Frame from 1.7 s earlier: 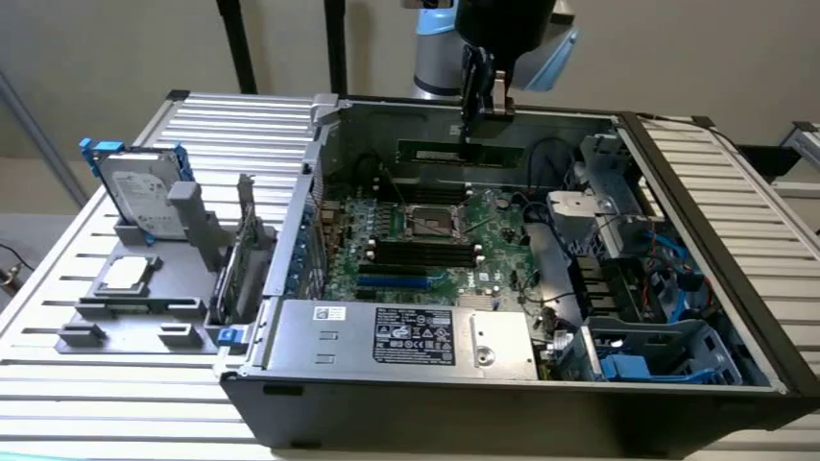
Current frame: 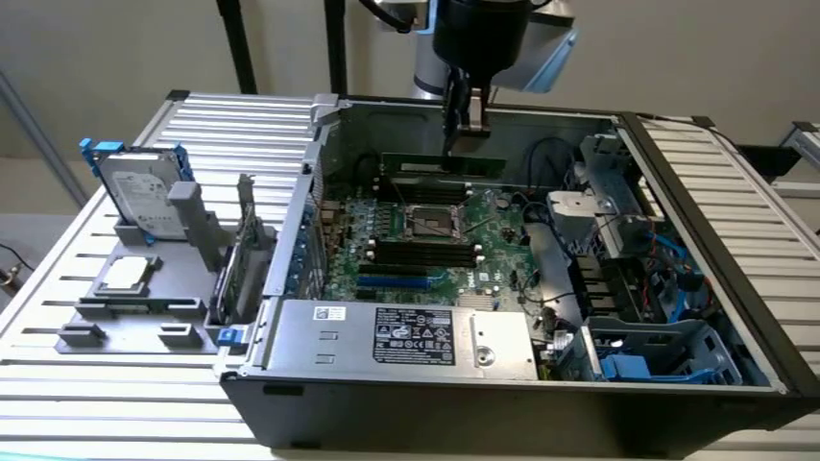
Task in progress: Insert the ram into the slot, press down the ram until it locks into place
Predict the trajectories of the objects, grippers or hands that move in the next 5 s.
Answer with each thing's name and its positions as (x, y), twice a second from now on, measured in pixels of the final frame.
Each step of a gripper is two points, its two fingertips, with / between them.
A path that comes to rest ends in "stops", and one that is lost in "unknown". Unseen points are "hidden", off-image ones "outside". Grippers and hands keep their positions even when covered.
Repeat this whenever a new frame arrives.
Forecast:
green RAM stick: (442, 165) (439, 171) (436, 177) (434, 184) (434, 190) (434, 196) (433, 202) (432, 209) (431, 215) (430, 220) (429, 225)
black robot gripper: (443, 161)/(446, 158) (439, 168)/(442, 164) (436, 174)/(438, 170) (434, 181)/(437, 177) (434, 187)/(437, 183) (434, 193)/(437, 190) (433, 199)/(436, 195) (433, 205)/(436, 201) (432, 211)/(434, 207) (431, 216)/(434, 213) (430, 223)/(433, 219)

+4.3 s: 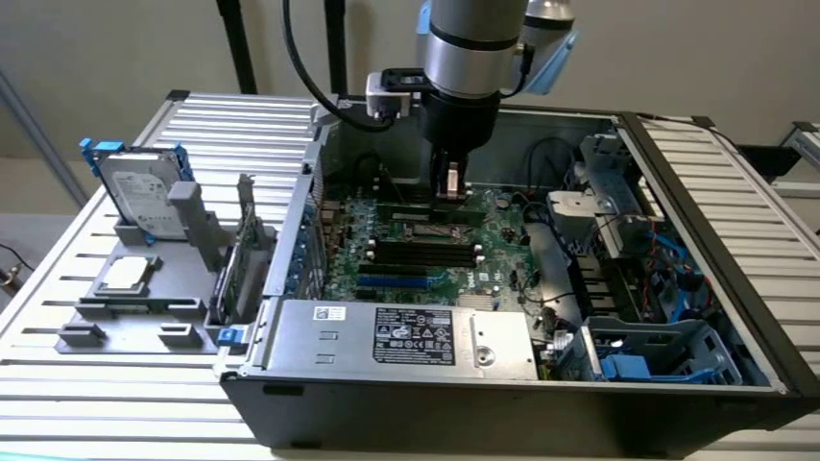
green RAM stick: (430, 218) (430, 223) (429, 229) (428, 235) (428, 240) (427, 244) stops
black robot gripper: (432, 214)/(434, 210) (431, 220)/(433, 216) (430, 226)/(433, 222) (430, 231)/(432, 227) (429, 236)/(432, 232) (429, 240)/(432, 236) stops

